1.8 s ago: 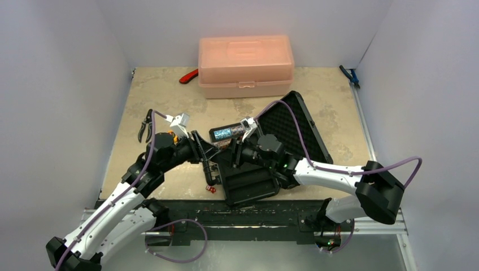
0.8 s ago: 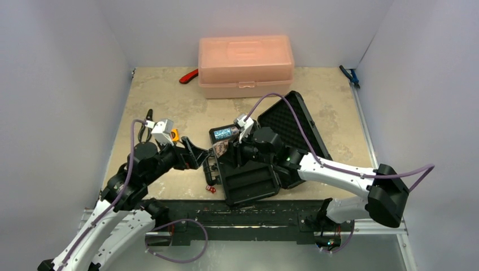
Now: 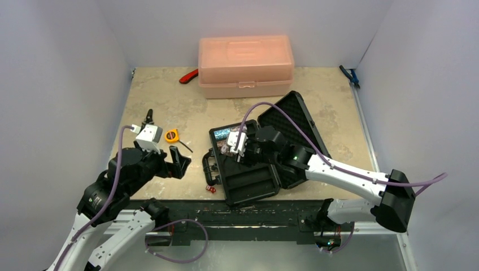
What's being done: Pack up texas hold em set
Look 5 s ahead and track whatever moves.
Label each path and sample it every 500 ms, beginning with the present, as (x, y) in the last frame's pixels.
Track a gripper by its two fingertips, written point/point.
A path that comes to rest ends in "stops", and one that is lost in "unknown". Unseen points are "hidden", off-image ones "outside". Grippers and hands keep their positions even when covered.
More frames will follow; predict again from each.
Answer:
robot's right gripper: (233, 157)/(235, 147) (246, 145)/(247, 136) (247, 140)/(246, 131) (249, 144)/(248, 135) (247, 144)/(246, 135) (246, 143)/(244, 134) (246, 143)/(244, 134) (245, 142)/(243, 133) (244, 143)/(243, 134) (243, 144)/(240, 129) (238, 146)/(235, 128)

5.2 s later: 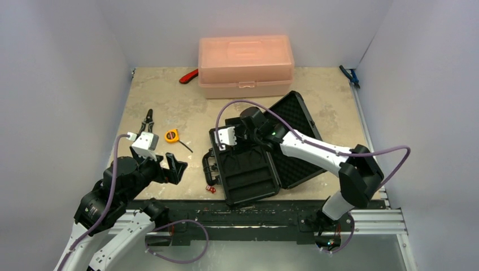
robot's left gripper: (163, 156)/(187, 163) (163, 156)/(187, 162) (163, 156)/(187, 162) (163, 156)/(187, 162) (163, 156)/(186, 162) (162, 156)/(186, 161) (156, 158)/(181, 158) (160, 170)/(184, 164) (172, 185)/(191, 175) (190, 189)/(200, 181) (198, 184)/(207, 180)
robot's right gripper: (236, 143)/(234, 124) (230, 125)/(240, 112) (256, 126)/(256, 126) (254, 135)/(254, 135) (249, 140)/(249, 140) (250, 140)/(252, 139) (257, 124)/(264, 122) (266, 123)/(288, 121) (264, 126)/(286, 123) (264, 130)/(285, 128) (264, 132)/(286, 129)

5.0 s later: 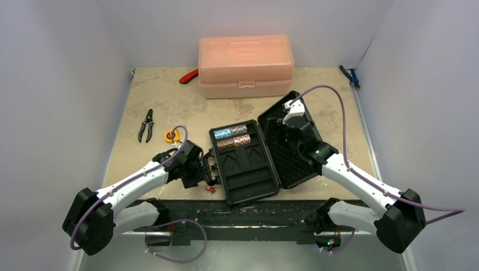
robot's left gripper: (198, 184)/(207, 180) (200, 184)/(209, 183) (202, 187)/(210, 187) (199, 186)/(208, 186) (200, 189)/(207, 189) (203, 189)/(207, 190) (203, 184)/(206, 184) (208, 173)/(212, 173) (224, 160)/(228, 160) (234, 153)/(238, 153) (243, 144)/(247, 145)
robot's right gripper: (264, 132)/(286, 129) (264, 133)/(285, 130) (263, 133)/(284, 131) (262, 134)/(283, 132) (261, 135)/(282, 132) (261, 135)/(282, 132) (262, 135)/(283, 132) (268, 132)/(289, 130) (274, 127)/(297, 126) (278, 126)/(301, 125) (287, 121)/(311, 124)

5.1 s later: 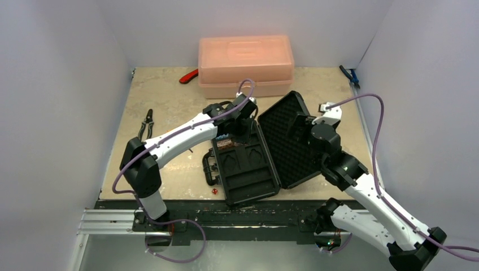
robot's left gripper: (245, 142)/(249, 143) (253, 132)/(257, 133) (251, 125)/(254, 126) (250, 124)/(253, 125) (249, 124)/(253, 125) (247, 123)/(255, 126) (240, 123)/(257, 128) (217, 110)/(240, 115) (162, 110)/(189, 111) (143, 124)/(171, 122) (128, 126)/(158, 120)
robot's right gripper: (290, 121)/(314, 124) (293, 121)/(317, 126) (293, 121)/(316, 126) (291, 122)/(314, 127) (291, 122)/(314, 127) (290, 123)/(314, 127) (289, 123)/(313, 127) (277, 125)/(299, 125) (248, 138)/(268, 132) (220, 161)/(238, 150) (199, 188)/(217, 179)

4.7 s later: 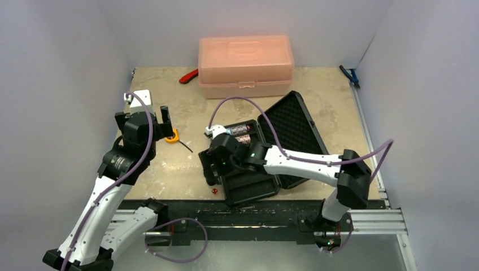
robot's right gripper: (205, 174)/(222, 165) (202, 192)/(220, 186) (203, 193)/(218, 189) (206, 194)/(219, 190) (207, 194)/(219, 190) (208, 193)/(219, 190) (208, 189)/(215, 186) stops

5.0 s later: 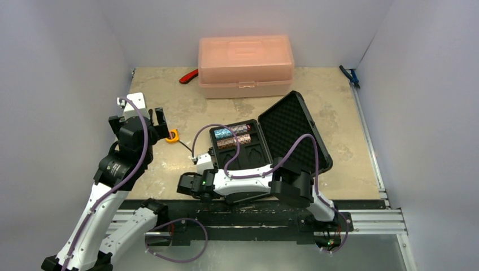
robot's left gripper: (129, 126)/(159, 120) (129, 126)/(158, 120) (127, 126)/(156, 120) (127, 127)/(156, 121) (129, 127)/(158, 121) (134, 125)/(163, 121) (138, 124)/(166, 121) stops
robot's right gripper: (210, 190)/(214, 189) (204, 187)/(208, 185) (198, 177)/(201, 175) (200, 159)/(204, 158) (223, 134)/(227, 133) (244, 130)/(248, 129) (251, 127)/(255, 127) (252, 133)/(255, 132) (251, 132)/(255, 132) (249, 132)/(258, 131) (253, 113)/(264, 112)

